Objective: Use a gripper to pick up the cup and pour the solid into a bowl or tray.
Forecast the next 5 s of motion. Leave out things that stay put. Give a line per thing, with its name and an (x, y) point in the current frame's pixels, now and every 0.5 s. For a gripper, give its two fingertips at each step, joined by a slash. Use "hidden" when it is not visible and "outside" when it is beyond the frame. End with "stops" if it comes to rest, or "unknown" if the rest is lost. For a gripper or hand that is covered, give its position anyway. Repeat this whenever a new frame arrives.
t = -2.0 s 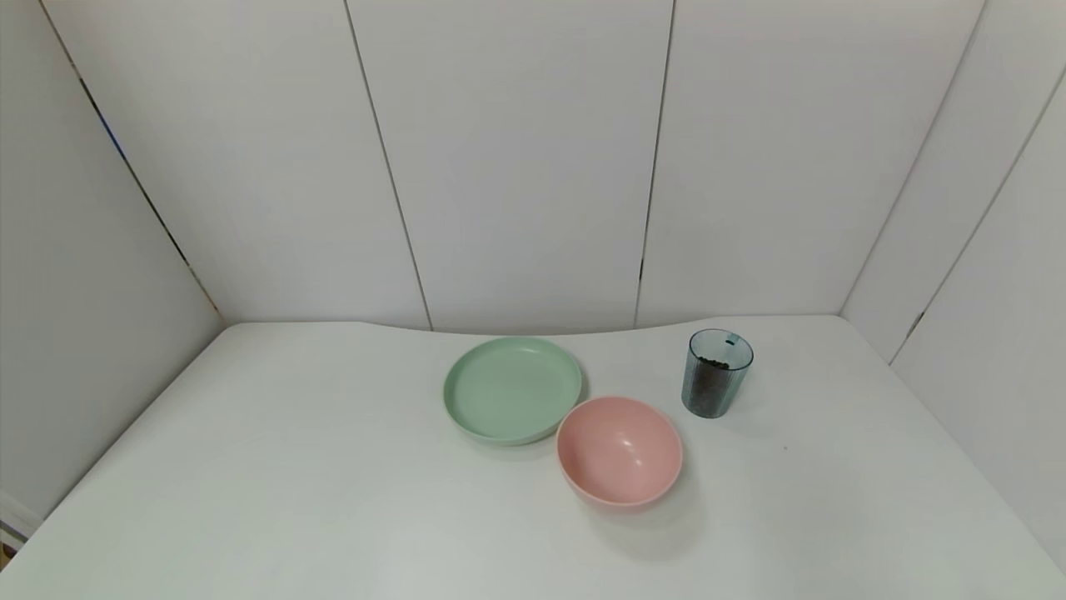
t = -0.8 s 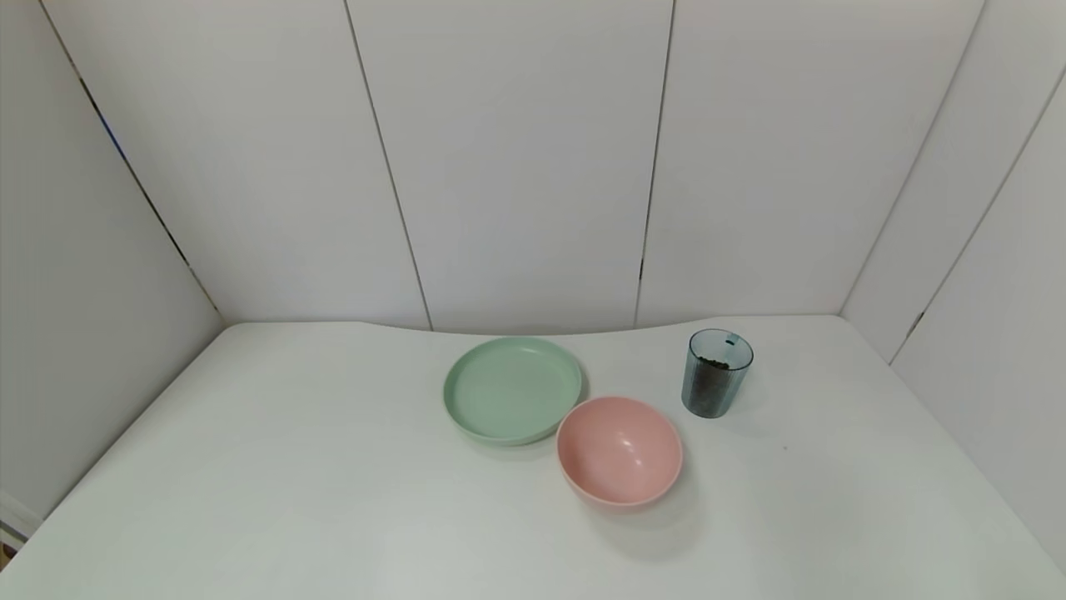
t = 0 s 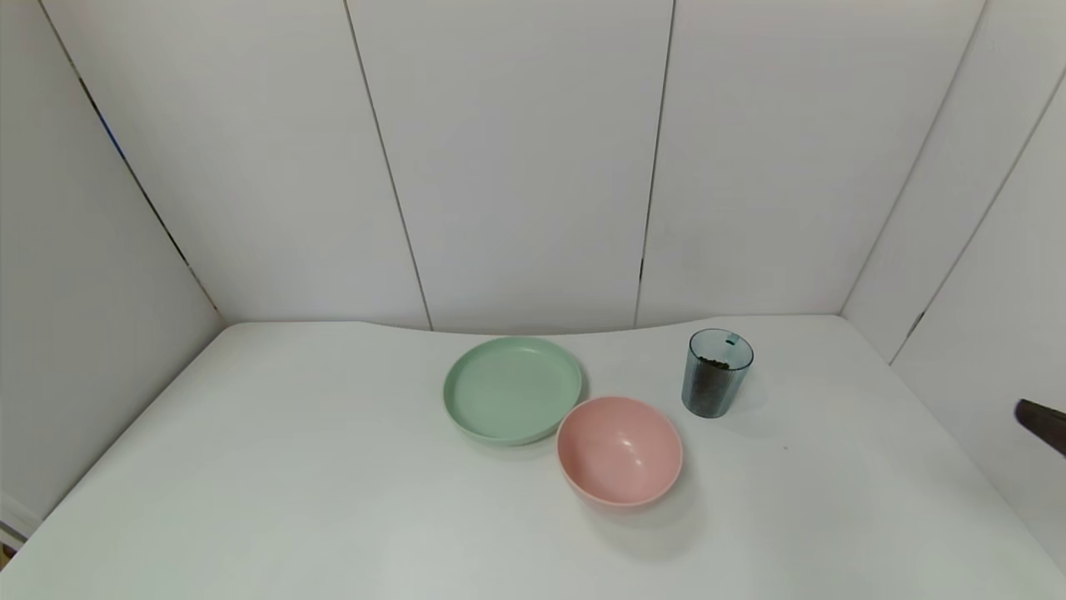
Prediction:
robot's right gripper: (1014, 415)/outside (828, 423)/(907, 401) (747, 450)/(814, 427) (712, 454)/(775, 433) (697, 431)/(757, 414) (694, 408)/(754, 397) (689, 395)/(747, 386) (685, 384)/(744, 376) stops

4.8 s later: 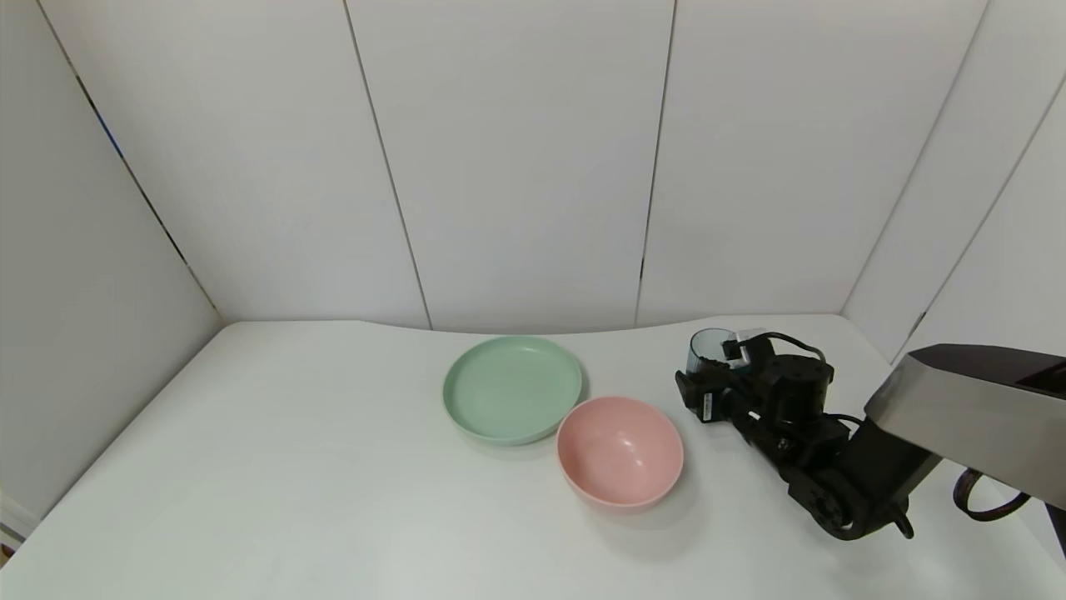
translucent blue cup: (716, 372) (719, 370) (721, 370) (721, 368) (724, 358) (727, 343) (733, 330) (728, 339) (720, 355) (713, 364) (705, 372)
dark coffee beans: (711, 383) (714, 382) (716, 382) (716, 379) (719, 370) (724, 358) (735, 345) hidden hidden hidden hidden
robot's right gripper: (681, 378)/(738, 371) (686, 378)/(734, 372) (687, 378)/(733, 372) (689, 375)/(734, 369) (692, 365)/(740, 355) (695, 358)/(745, 343) (699, 354)/(749, 328) (708, 355)/(757, 317) (709, 395)/(750, 346) (718, 417)/(751, 362) (712, 416)/(738, 358)

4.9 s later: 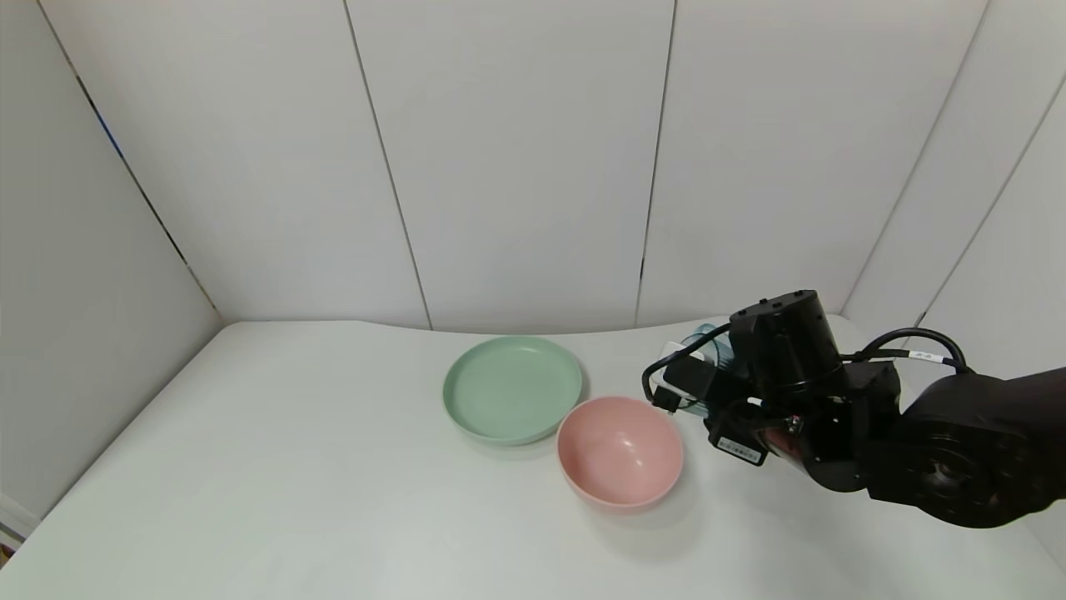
translucent blue cup: (706, 372) (700, 376) (694, 380) (687, 384) (681, 387) (676, 390) (673, 395) stops
dark coffee beans: hidden hidden hidden hidden hidden (669, 413) (649, 435) (634, 455) (629, 461) (624, 465) (622, 467)
robot's right gripper: (713, 417)/(740, 359) (711, 417)/(731, 357) (711, 420)/(725, 359) (715, 426)/(723, 365) (716, 424)/(717, 362) (713, 422)/(709, 360) (709, 427)/(703, 365) (709, 427)/(700, 365) (711, 426)/(699, 364) (708, 428)/(694, 367) (704, 430)/(690, 369)

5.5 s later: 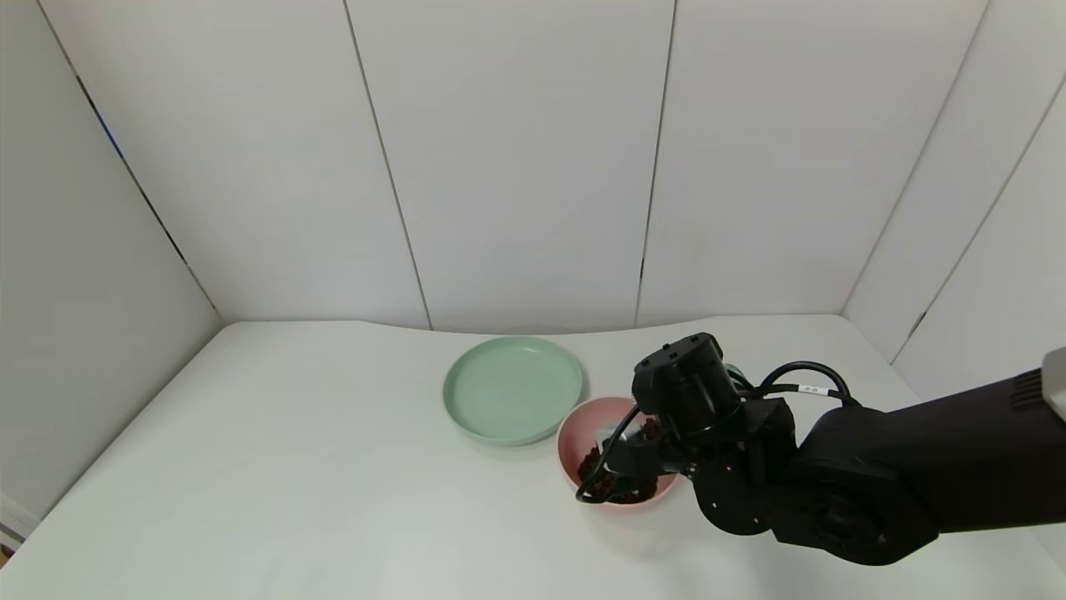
translucent blue cup: (676, 405) (676, 405) (675, 398) (678, 393) (695, 390) (728, 382) (742, 380) (741, 369) (733, 355) (723, 345) (731, 349)
robot's right gripper: (704, 432)/(689, 371) (703, 432)/(689, 371) (700, 425)/(690, 364) (696, 425)/(697, 364) (708, 433)/(719, 373) (725, 430)/(754, 375) (721, 407)/(769, 371) (699, 392)/(751, 371) (690, 360)/(742, 346) (682, 354)/(732, 345) (691, 359)/(738, 352)

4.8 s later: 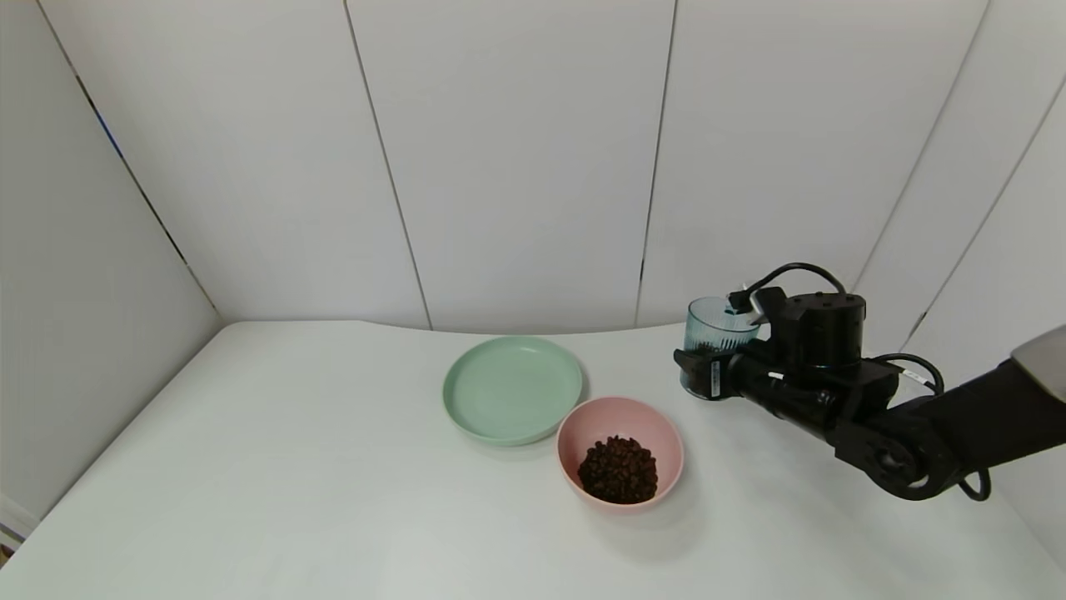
translucent blue cup: (720, 347) (749, 352) (773, 360) stops
robot's right gripper: (683, 357)/(731, 350) (713, 364)/(760, 358) (738, 367)/(785, 363) (742, 373)/(791, 369) (739, 375)/(794, 371) (742, 386)/(800, 380) (778, 380)/(843, 373) (851, 379)/(929, 366) (948, 422)/(1032, 396) outside outside

